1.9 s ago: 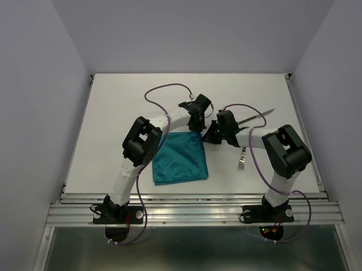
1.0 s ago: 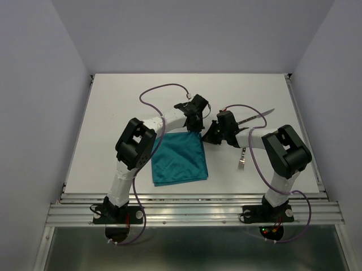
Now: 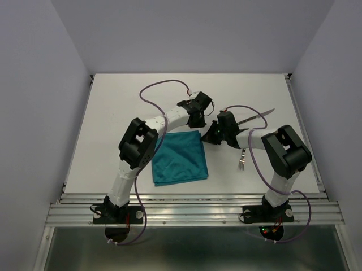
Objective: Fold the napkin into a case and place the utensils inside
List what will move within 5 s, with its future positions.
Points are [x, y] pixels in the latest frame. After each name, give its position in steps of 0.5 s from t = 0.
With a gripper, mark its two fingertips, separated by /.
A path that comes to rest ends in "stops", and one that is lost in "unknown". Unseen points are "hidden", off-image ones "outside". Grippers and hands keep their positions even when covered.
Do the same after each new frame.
robot's left gripper: [198, 127]/[201, 127] [197, 131]/[200, 131] [198, 131]/[198, 131] [200, 131]/[200, 131] [201, 131]/[201, 131] [202, 131]/[202, 131] [199, 126]/[207, 125] [187, 113]/[195, 112] [151, 128]/[159, 125] [148, 138]/[156, 135] [142, 135]/[149, 131]
robot's right gripper: [201, 139]/[201, 139] [201, 139]/[201, 139] [201, 139]/[201, 139] [201, 139]/[201, 139] [201, 139]/[201, 139] [205, 137]/[210, 140] [205, 140]/[206, 140] [201, 142]/[201, 142] [199, 146]/[199, 146] [205, 160]/[205, 160] [189, 148]/[192, 147]

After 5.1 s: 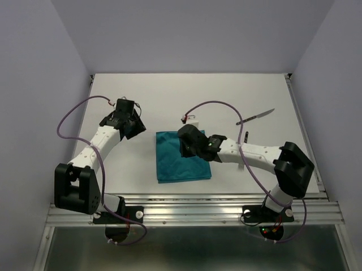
robot's left gripper: [137, 134]/[144, 130] [134, 136]/[141, 132] [135, 139]/[143, 135] [132, 139]/[139, 135] [127, 140]/[134, 136] [130, 141]/[136, 137] [137, 146]/[149, 137] [145, 147]/[155, 137] [149, 147]/[156, 138] [152, 145]/[156, 141] [155, 144]/[155, 144]
robot's right gripper: [180, 150]/[183, 149] [182, 172]/[186, 171] [198, 172]/[202, 171] [163, 148]/[176, 144] [157, 141]/[168, 137] [159, 140]/[162, 139] [160, 144]/[160, 144] [157, 147]/[157, 147] [155, 146]/[155, 146] [155, 147]/[155, 147] [154, 150]/[164, 146]

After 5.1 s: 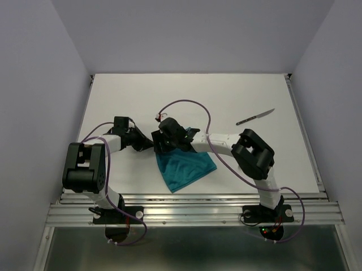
robot's left gripper: [155, 144]/[155, 144] [153, 147]/[153, 147] [152, 147]/[152, 147] [151, 149]/[151, 149] [149, 148]/[149, 148] [144, 150]/[154, 140] [142, 151]/[153, 141] [142, 154]/[153, 145] [146, 155]/[156, 148] [151, 152]/[151, 152] [149, 154]/[149, 154]
robot's right gripper: [155, 150]/[165, 146] [162, 179]/[172, 171] [168, 183]/[174, 178] [173, 181]/[173, 181] [172, 178]/[172, 178] [168, 179]/[168, 179] [169, 178]/[169, 178] [170, 176]/[170, 176] [170, 174]/[170, 174] [169, 175]/[169, 175] [159, 174]/[170, 167]

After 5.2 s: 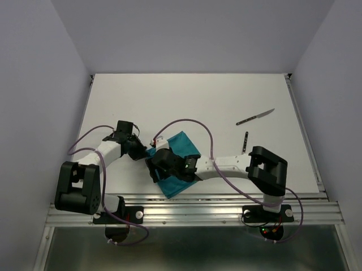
robot's left gripper: [149, 154]/[149, 154] [148, 155]/[148, 155] [148, 155]/[148, 155] [144, 155]/[152, 149] [140, 150]/[149, 143] [139, 155]/[152, 146] [143, 152]/[153, 146] [149, 149]/[151, 148] [152, 150]/[152, 150] [155, 149]/[155, 149] [155, 146]/[155, 146]
robot's right gripper: [151, 173]/[163, 166] [149, 172]/[160, 165] [158, 166]/[158, 166] [158, 168]/[158, 168] [159, 167]/[159, 167] [159, 166]/[159, 166] [158, 166]/[158, 166] [158, 166]/[158, 166] [158, 166]/[158, 166] [158, 167]/[158, 167] [159, 169]/[164, 169]

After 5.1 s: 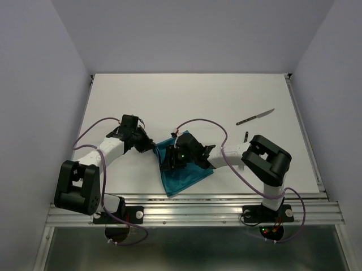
teal napkin: [183, 163] [183, 163] [183, 162] [182, 160] [180, 158] stops
robot's left gripper: [156, 146]/[156, 146] [156, 146]/[156, 146] [157, 146]/[157, 146] [158, 143]/[158, 143] [160, 140]/[160, 140] [161, 138]/[161, 138] [161, 137]/[161, 137] [162, 136]/[162, 136] [164, 136]/[164, 136] [166, 136]/[166, 136] [167, 136]/[167, 136]
robot's right gripper: [159, 170]/[165, 169] [174, 148]/[182, 147] [192, 147]/[198, 146] [194, 146]/[194, 146] [192, 146]/[192, 146] [190, 146]/[190, 146] [189, 146]/[189, 146] [189, 147]/[189, 147] [189, 147]/[189, 147] [189, 147]/[189, 147] [187, 151]/[195, 150]

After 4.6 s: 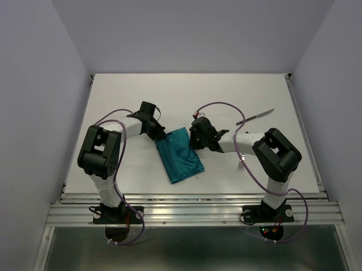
robot's left gripper: [166, 136]/[166, 136] [167, 136]/[167, 136] [167, 136]/[167, 136] [167, 136]/[167, 136] [162, 134]/[169, 128] [162, 129]/[166, 127] [150, 130]/[150, 130] [151, 135]/[151, 135] [157, 137]/[157, 137] [159, 137]/[159, 137] [161, 136]/[161, 136]
robot's right gripper: [189, 147]/[189, 147] [186, 151]/[193, 150] [170, 160]/[176, 159] [174, 159]/[174, 159] stops

